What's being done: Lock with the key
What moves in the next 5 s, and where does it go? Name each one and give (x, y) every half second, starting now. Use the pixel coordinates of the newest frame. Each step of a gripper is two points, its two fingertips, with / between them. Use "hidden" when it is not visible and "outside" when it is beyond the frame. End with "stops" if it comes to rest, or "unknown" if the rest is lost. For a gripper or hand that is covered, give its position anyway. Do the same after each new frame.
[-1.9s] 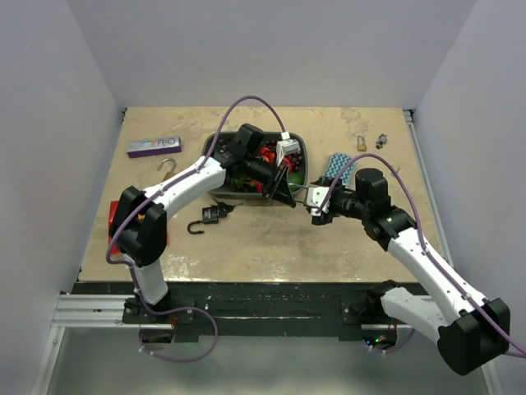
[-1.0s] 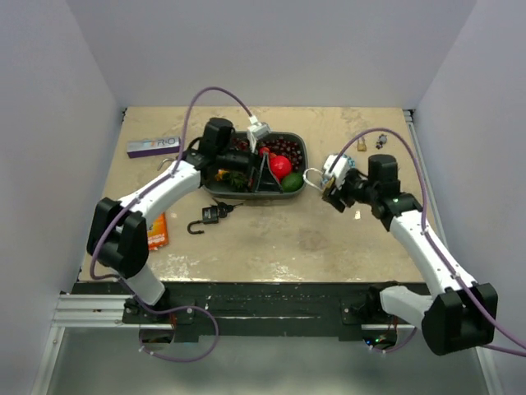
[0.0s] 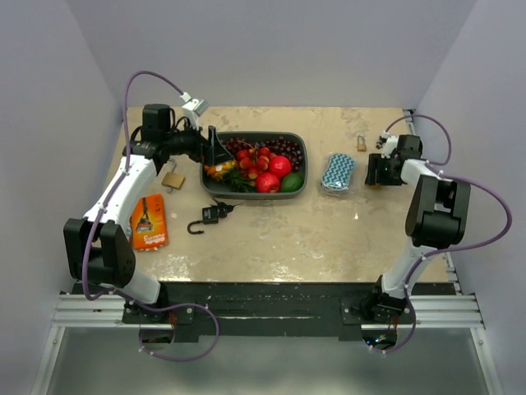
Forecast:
large brass padlock: (172, 174) (172, 174) (172, 174) hidden (172, 174) (172, 174) (173, 174) (181, 163) (258, 148) (305, 143) (318, 138)
small silver key: (169, 190) (169, 190) (169, 190) hidden (169, 190) (169, 190) (170, 189) (180, 177) hidden (310, 164) (315, 157)
robot's left gripper: (216, 149)/(233, 157) (208, 151)/(226, 159) (199, 155)/(218, 164) (174, 175)/(189, 189) (156, 175)/(176, 184) (163, 180)/(183, 187) (165, 179)/(182, 183) (170, 168)/(189, 169) (251, 153)/(261, 157) (306, 149)/(312, 148) (314, 146)/(321, 141)
robot's right gripper: (367, 182)/(382, 182) (364, 178)/(379, 178) (362, 171)/(384, 171) (368, 139)/(395, 134) (357, 130)/(381, 127) (351, 139)/(373, 139) (349, 140)/(372, 140) (335, 146)/(359, 145) (328, 161)/(351, 156) (322, 160)/(350, 148) (331, 167)/(361, 158)

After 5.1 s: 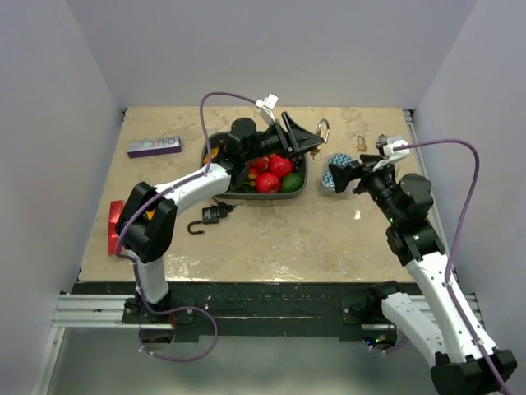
large brass padlock: (318, 137) (326, 140) (329, 141) (332, 141) (343, 145) (323, 171) (292, 195) (288, 207) (288, 206) (284, 216) (282, 223)
small silver key: (316, 156) (323, 156) hidden hidden hidden hidden hidden hidden hidden (305, 220) (303, 226)
robot's left gripper: (315, 146)/(323, 139) (321, 149)/(331, 139) (325, 151)/(335, 140) (326, 151)/(336, 139) (318, 146)/(330, 133) (272, 139)/(287, 148) (265, 183)/(263, 213) (279, 200)/(274, 223) (277, 212)/(277, 215) (272, 222)/(271, 223) (269, 225)/(269, 227)
robot's right gripper: (331, 163)/(360, 155) (320, 154)/(349, 147) (321, 150)/(346, 148) (327, 145)/(331, 145) (337, 151)/(343, 150) (327, 173)/(331, 172) (297, 195)/(299, 192) (294, 209)/(295, 205) (293, 208)/(294, 204) (290, 210)/(298, 194) (301, 222)/(307, 194)

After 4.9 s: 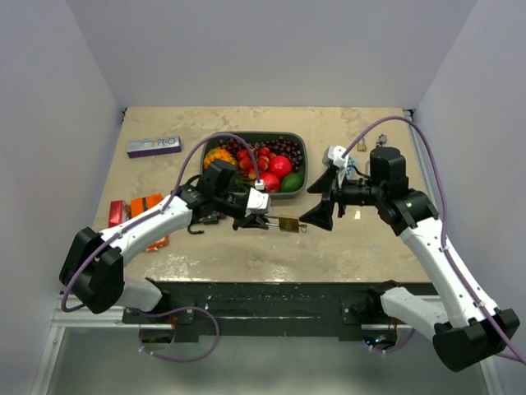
large brass padlock: (282, 224) (285, 218) (286, 214) (286, 213) (286, 213) (285, 217) (286, 217) (290, 211) (290, 209) (288, 210) (286, 211)
small silver key: (302, 227) (306, 220) hidden hidden hidden hidden hidden (311, 205) (310, 206) (308, 208) (306, 210)
robot's left gripper: (269, 225)/(269, 226) (273, 218)/(272, 219) (274, 217)/(274, 219) (272, 219)/(272, 220) (275, 219)/(275, 220) (276, 223)/(276, 224) (281, 226)/(281, 227) (284, 222)/(284, 224) (278, 218)/(277, 219) stops
robot's right gripper: (300, 217)/(307, 190) (304, 234)/(305, 208) (295, 225)/(295, 214) (294, 219)/(294, 214) (292, 220)/(292, 215) (290, 223)/(291, 218) (289, 225)/(290, 220) (296, 225)/(297, 213) (309, 214)/(310, 195) (310, 213)/(310, 201) (307, 211)/(307, 211)

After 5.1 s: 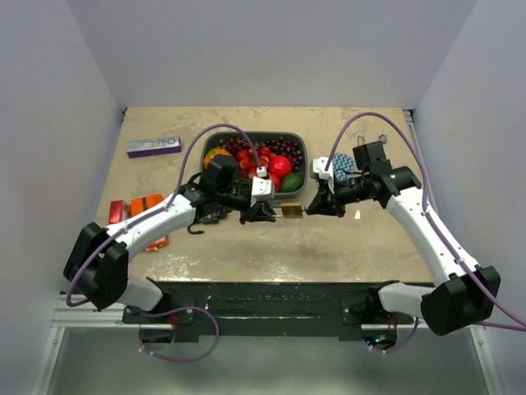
large brass padlock: (285, 211) (276, 207) (269, 203) (272, 204) (282, 208) (303, 202) (308, 202) (310, 203) (316, 206) hidden (380, 210)
small silver key: (306, 211) (356, 210) (398, 209) (406, 211) (413, 216) (413, 216) hidden (413, 216) (413, 216) hidden hidden
robot's left gripper: (276, 217)/(276, 218) (258, 211)/(258, 212) (259, 210)/(259, 212) (263, 210)/(263, 212) (272, 216)/(272, 218) (295, 210)/(295, 211) (299, 216)/(299, 217) (300, 218)/(300, 219) (298, 207)/(303, 218) (251, 151)/(266, 167) (223, 162)/(240, 180)
robot's right gripper: (307, 211)/(307, 211) (357, 194)/(357, 194) (403, 211)/(403, 211) (407, 213)/(407, 213) (397, 215)/(416, 208) (343, 203)/(353, 172) (316, 224)/(313, 192) (311, 217)/(308, 194) (315, 219)/(316, 197) (366, 212)/(384, 203) (368, 212)/(387, 210)

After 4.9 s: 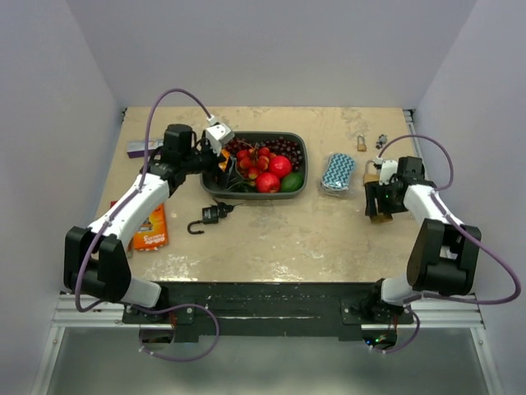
black padlock with keys: (210, 216) (210, 216) (210, 216) (210, 216) (209, 218) (211, 222) (233, 224) (266, 221) (272, 223) stops
robot's left gripper: (226, 160)/(242, 178) (215, 196)/(224, 219) (207, 202)/(214, 226) (214, 206)/(217, 226) (213, 210)/(215, 231) (207, 211)/(209, 225) (242, 218)/(242, 232) (275, 221)/(275, 230) (278, 223)/(278, 230) stops
robot's right gripper: (368, 213)/(387, 210) (368, 208)/(387, 207) (365, 206)/(391, 205) (358, 179)/(382, 172) (345, 180)/(365, 170) (340, 182)/(359, 169) (319, 199)/(333, 176) (291, 235)/(291, 203) (284, 241)/(280, 215) (280, 235)/(276, 216) (276, 229)/(274, 219)

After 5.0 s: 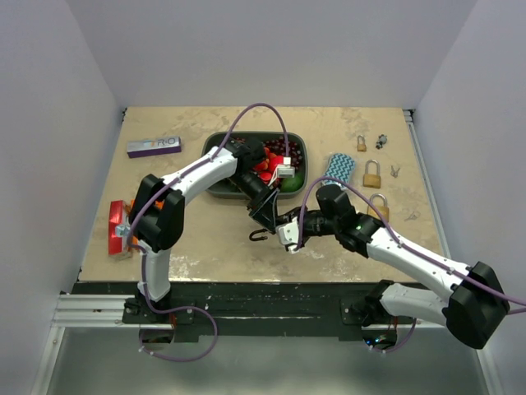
black padlock with keys: (270, 225) (274, 225) (278, 222) (277, 218) (274, 211) (272, 214) (271, 211) (267, 206) stops
robot's left gripper: (278, 226)/(277, 232) (266, 214)/(263, 224) (253, 205)/(251, 221) (267, 220)/(265, 235) (264, 205)/(265, 216) (263, 201)/(264, 217) (264, 215)/(264, 216) (254, 209)/(254, 211) (259, 211)/(259, 213) (261, 210)/(261, 211) (262, 214)/(261, 216)
robot's right gripper: (276, 229)/(274, 220) (280, 226)/(279, 216) (285, 221)/(285, 211) (283, 218)/(284, 208) (276, 214)/(277, 204) (273, 219)/(275, 209) (273, 217)/(275, 207) (279, 223)/(286, 192) (277, 232)/(277, 206) (274, 225)/(274, 206) (279, 218)/(280, 196)

